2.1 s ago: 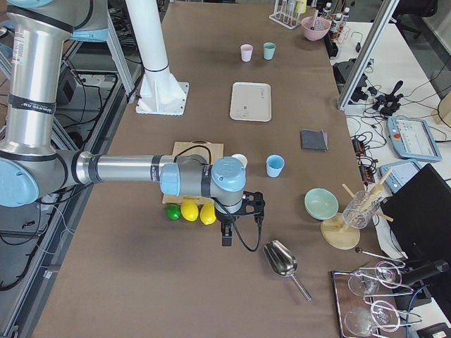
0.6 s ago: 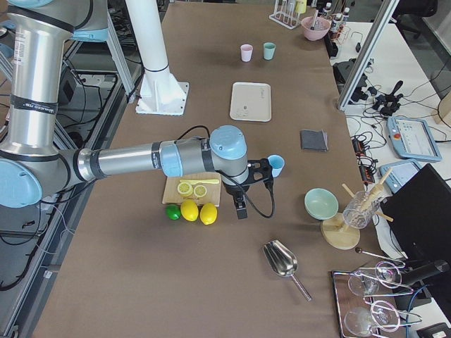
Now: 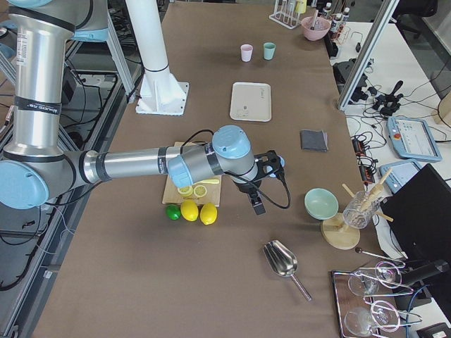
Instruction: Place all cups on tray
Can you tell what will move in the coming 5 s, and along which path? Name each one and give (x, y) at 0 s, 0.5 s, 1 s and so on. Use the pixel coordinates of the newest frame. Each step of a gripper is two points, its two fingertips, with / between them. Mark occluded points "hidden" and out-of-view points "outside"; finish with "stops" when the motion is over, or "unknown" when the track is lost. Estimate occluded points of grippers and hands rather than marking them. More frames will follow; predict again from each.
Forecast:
pink cup: (247, 53) (247, 53) (247, 53) (247, 53) (247, 53) (247, 53) (248, 53) (249, 61) (246, 73) (240, 82) (239, 82)
robot's left gripper: outside outside (263, 7)/(262, 9) (255, 26)/(254, 29) (248, 40)/(248, 44) (246, 46)/(246, 48) (247, 47)/(246, 48) (251, 54)/(251, 54) (244, 69)/(245, 69) (239, 76)/(239, 76) (240, 72)/(240, 74)
robot's right gripper: (252, 187)/(261, 210) (258, 181)/(265, 204) (259, 160)/(259, 181) (253, 156)/(253, 174) stops

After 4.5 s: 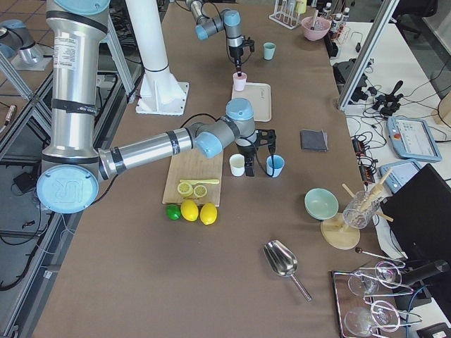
cream white cup: (238, 165) (238, 165) (238, 165) (238, 165) (238, 165) (244, 146) (246, 122) (239, 107) stops
robot's left gripper: (239, 76)/(239, 76) (239, 73)/(239, 75) (252, 55)/(252, 61) (256, 49)/(256, 56) (257, 49)/(256, 55) (259, 46)/(258, 53) (263, 36)/(262, 43) (264, 34)/(263, 41) stops
robot's right gripper: (252, 156)/(252, 175) (252, 157)/(251, 175) (247, 158)/(246, 175) (237, 163)/(236, 178) (237, 170)/(236, 176) (245, 154)/(245, 154) (248, 123)/(248, 123) (236, 109)/(236, 110) (236, 105)/(235, 106) (243, 98)/(240, 109) (260, 100)/(258, 114)

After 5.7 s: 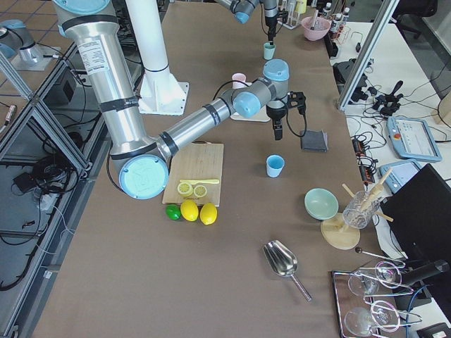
green cup: (269, 51) (269, 52) (269, 53) (270, 58) (266, 69) (262, 79) (260, 83) stops
blue cup: (275, 166) (275, 166) (275, 166) (275, 166) (275, 166) (275, 166) (275, 166) (275, 166) (275, 166) (276, 160) (275, 140)
robot's left gripper: (273, 37)/(270, 44) (272, 45)/(270, 50) (269, 49)/(268, 49) (271, 50)/(271, 51) (265, 67)/(265, 68) (260, 76)/(260, 77) (259, 75)/(259, 78) (266, 55)/(266, 62) (269, 49)/(269, 56) (270, 49)/(269, 55) (273, 43)/(272, 50)
robot's right gripper: (275, 122)/(278, 139) (275, 125)/(278, 142) (274, 128)/(277, 145) (272, 141)/(275, 158) (274, 157)/(278, 175) (275, 167)/(280, 185) (275, 167)/(280, 185) (273, 165)/(277, 182) (274, 165)/(276, 177) (275, 169)/(276, 172) (277, 145)/(277, 146)

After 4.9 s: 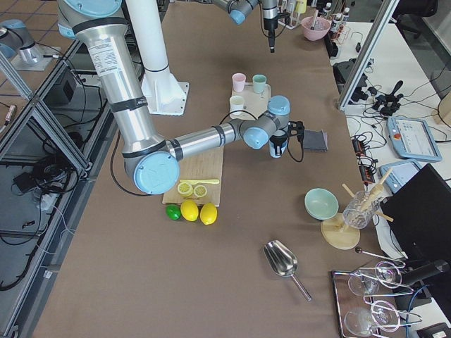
blue cup: (278, 146) (268, 120) (262, 102) stops
robot's left gripper: (272, 46)/(271, 52) (277, 33)/(275, 40) (277, 29)/(275, 36) (277, 29)/(275, 36) (276, 12)/(273, 19) outside/(260, 2) outside outside outside stops
robot's right gripper: (277, 153)/(277, 153) (271, 119)/(271, 119) (260, 105)/(260, 106) (265, 96)/(263, 106) (277, 112)/(278, 126) (275, 148)/(280, 166) (255, 186)/(258, 207) (254, 190)/(254, 212) (250, 201)/(249, 224) (239, 215)/(238, 239) (237, 215)/(237, 240)

